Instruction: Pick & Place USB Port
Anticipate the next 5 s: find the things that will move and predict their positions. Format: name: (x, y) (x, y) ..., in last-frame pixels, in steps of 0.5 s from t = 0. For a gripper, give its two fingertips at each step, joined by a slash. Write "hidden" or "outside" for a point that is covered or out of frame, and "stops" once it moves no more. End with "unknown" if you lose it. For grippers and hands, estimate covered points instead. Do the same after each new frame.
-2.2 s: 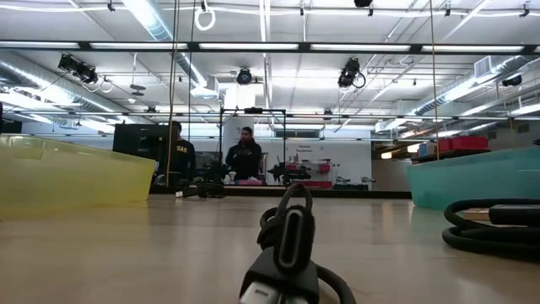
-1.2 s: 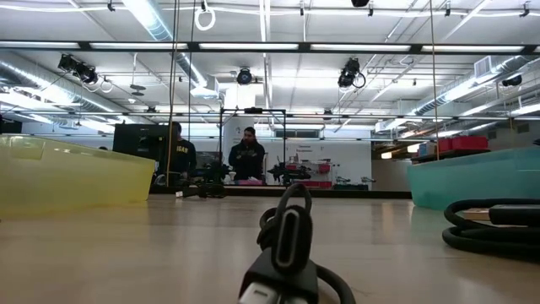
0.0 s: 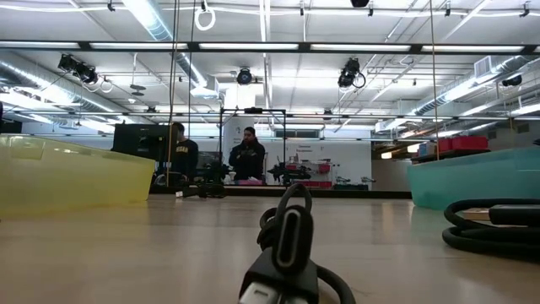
small black bundled cable: hidden (205, 24) (82, 78) (46, 114) hidden hidden hidden hidden hidden hidden hidden
robot's left gripper: outside outside (93, 88)/(94, 87) (44, 128)/(45, 128) (49, 141)/(51, 142) (80, 138)/(97, 138) (161, 124)/(169, 126) (181, 151)/(187, 153) (199, 172)/(203, 175) (203, 178)/(206, 182) (196, 199)/(199, 204)
robot's right gripper: outside outside outside/(325, 8) outside outside outside outside (312, 7)/(310, 15) (309, 29)/(307, 36) stops

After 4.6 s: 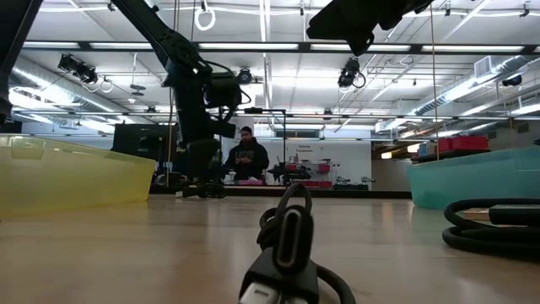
black coiled USB cable: (202, 191) (201, 191) (192, 141) (118, 108) (84, 118) (60, 138) hidden hidden hidden hidden hidden
robot's left gripper: (202, 181)/(205, 185) (196, 202)/(197, 204) (198, 149)/(199, 149) (126, 108)/(127, 108) (53, 134)/(56, 134) (48, 135)/(58, 135) (95, 117)/(105, 117) (88, 81)/(94, 61) outside outside outside
robot's right gripper: (310, 27)/(308, 34) (310, 26)/(308, 34) (311, 28)/(308, 35) (315, 38)/(313, 45) (317, 42)/(314, 48) (316, 42)/(314, 48) (315, 44)/(313, 49) (315, 43)/(313, 50) (327, 28)/(325, 38) (349, 3)/(345, 16) outside/(344, 11)

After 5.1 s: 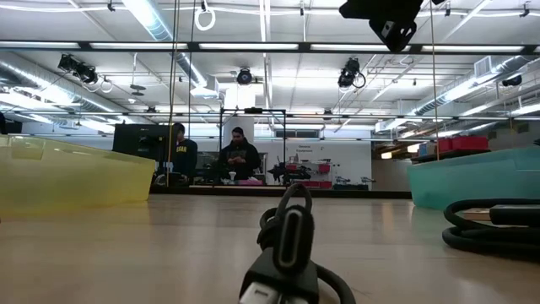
black bundled USB cable: hidden hidden (2, 217) (15, 150) (29, 78) (35, 83) hidden hidden hidden hidden hidden
robot's left gripper: outside outside outside outside outside (21, 97)/(25, 97) (38, 130)/(51, 129) (68, 114)/(85, 109) outside (211, 94)/(222, 69) (196, 68)/(204, 38)
robot's right gripper: outside/(344, 11) outside/(343, 10) outside/(342, 8) outside/(342, 8) outside/(342, 8) outside/(340, 5) outside/(339, 3) outside/(339, 3) outside/(339, 3) (365, 39)/(357, 53) (345, 137)/(337, 148)

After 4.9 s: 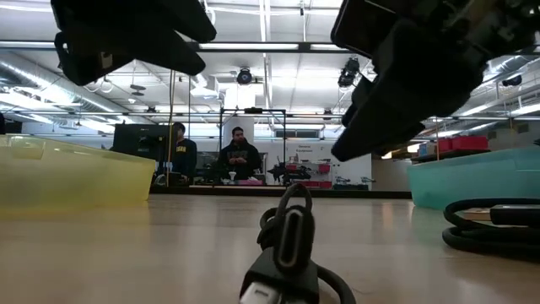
black USB-C cable: (291, 255) (291, 255) (291, 255) (291, 255) (291, 255) (291, 255) (292, 257) (229, 250) (244, 186) (259, 123) (273, 59)
robot's left gripper: (198, 68)/(206, 39) (194, 67)/(202, 37) (195, 67)/(202, 37) (195, 68)/(202, 38) (194, 68)/(202, 38) (194, 68)/(202, 38) (195, 67)/(202, 37) (201, 66)/(209, 37) (232, 56)/(243, 31) (289, 37)/(303, 9) (272, 67)/(286, 48)
robot's right gripper: (350, 145)/(342, 155) (334, 159)/(327, 168) (322, 160)/(316, 169) (314, 177)/(308, 185) (314, 177)/(308, 185) (317, 204)/(309, 212) (307, 191)/(300, 200) (300, 188)/(300, 188) (292, 17)/(292, 17) (294, 17)/(294, 17) outside

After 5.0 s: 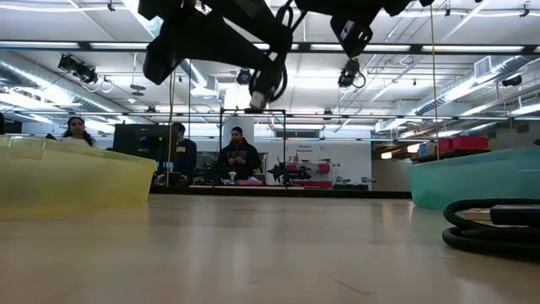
black USB-C cable: (273, 59) (252, 73) (231, 88) (88, 77) (32, 106) hidden hidden hidden hidden hidden hidden
robot's left gripper: (272, 67)/(286, 48) (298, 42)/(301, 37) (245, 80)/(247, 78) (107, 76)/(109, 75) (35, 110)/(38, 110) (13, 123)/(34, 129) (94, 100)/(116, 81) (176, 52)/(189, 11) (186, 60)/(200, 26) stops
robot's right gripper: outside outside (301, 22)/(300, 27) (321, 51)/(318, 61) (327, 26)/(323, 39) (326, 26)/(322, 38) (383, 11)/(372, 31) outside outside outside outside

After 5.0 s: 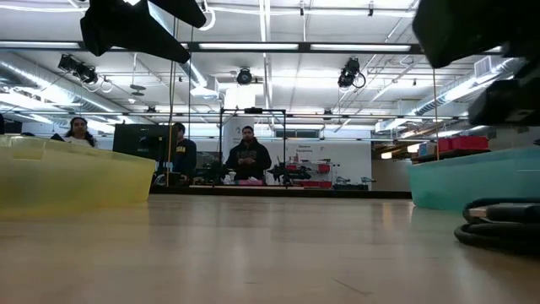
black cable with red strap: (521, 227) (481, 226) (476, 225) (476, 225) (476, 225) (475, 225) (469, 224) (461, 223) stops
robot's right gripper: outside (472, 207)/(468, 207) (441, 99)/(438, 104) outside outside outside outside/(528, 197) outside/(505, 190) (535, 168)/(504, 191) (538, 169)/(504, 191) outside/(530, 237)

